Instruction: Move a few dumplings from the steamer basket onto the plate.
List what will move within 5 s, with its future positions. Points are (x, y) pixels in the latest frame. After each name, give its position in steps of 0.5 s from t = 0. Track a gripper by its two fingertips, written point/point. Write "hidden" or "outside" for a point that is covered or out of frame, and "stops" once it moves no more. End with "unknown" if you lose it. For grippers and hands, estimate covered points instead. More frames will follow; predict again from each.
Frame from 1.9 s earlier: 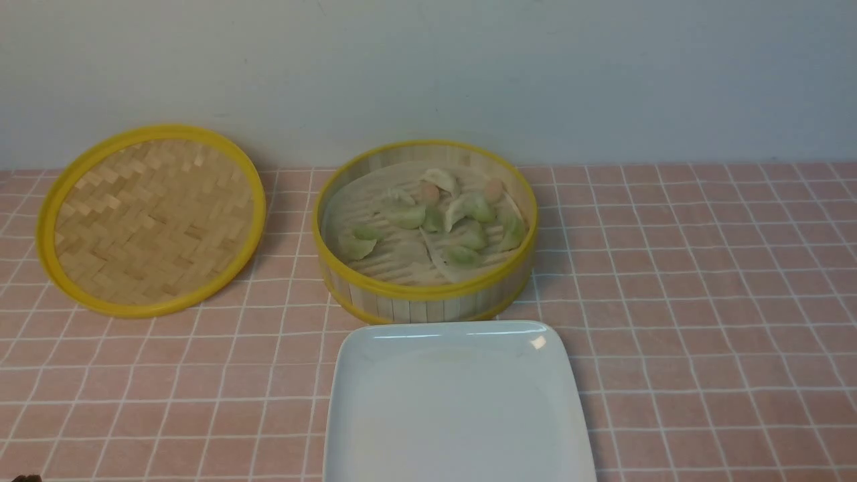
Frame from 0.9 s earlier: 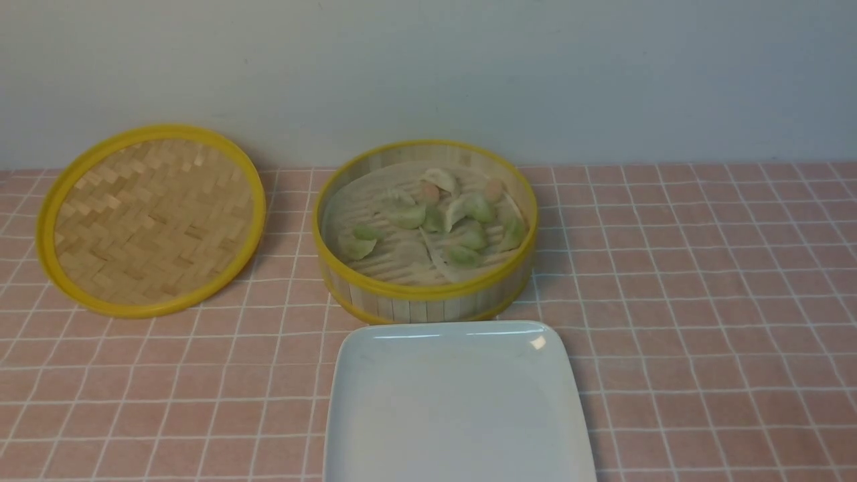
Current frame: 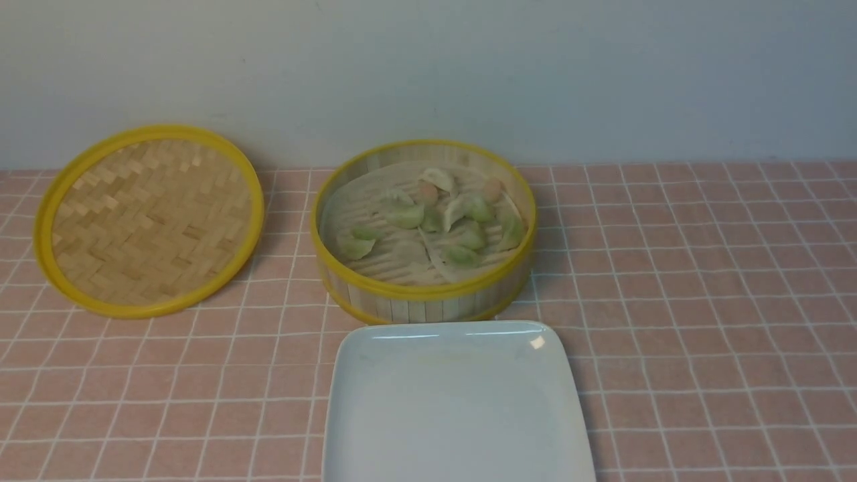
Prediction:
green dumpling: (356, 248) (356, 248) (356, 248) (355, 247) (352, 246) (355, 214) (405, 383) (465, 434) stops
green dumpling: (465, 238) (465, 238) (465, 238) (465, 238) (465, 238) (465, 238) (465, 238) (466, 238) (471, 239) (476, 239) (485, 262)
robot's left gripper: outside (64, 315)/(64, 315) (296, 205)/(296, 205) (348, 239)/(355, 243) (344, 231)/(377, 257) (349, 204)/(372, 220) (400, 355)/(428, 375) (393, 382)/(431, 423) (218, 297)/(218, 297) (86, 314)/(86, 314) (69, 311)/(69, 311)
robot's right gripper: outside (837, 149)/(837, 149) (845, 149)/(846, 149) (845, 155)/(845, 155) (845, 155)/(845, 155) (844, 155)/(845, 155) (842, 156)/(843, 156) (686, 193)/(687, 193) (502, 180)/(517, 174) (448, 244)/(482, 227) (460, 230)/(476, 223)

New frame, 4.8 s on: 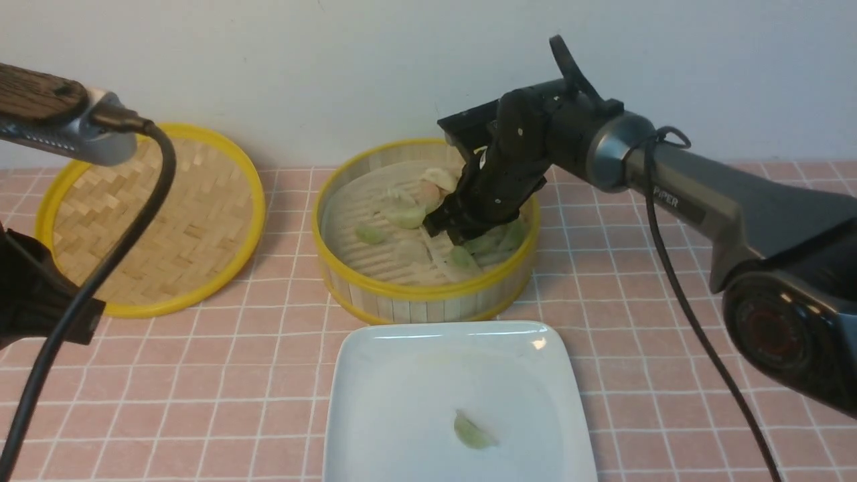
green dumpling: (479, 240) (492, 297) (505, 353) (518, 398) (528, 394) (538, 390) stops
robot's left gripper: (70, 311)/(70, 311) (70, 311)/(70, 311) (99, 319)/(99, 319) (143, 328)/(143, 328) (135, 285)/(135, 285) (184, 254)/(184, 254) outside outside (33, 458)/(33, 458) outside outside
robot's right gripper: (456, 235)/(472, 228) (466, 169)/(485, 161) (465, 320)/(485, 309) (451, 365)/(496, 344) (770, 89)/(772, 89) outside outside stops

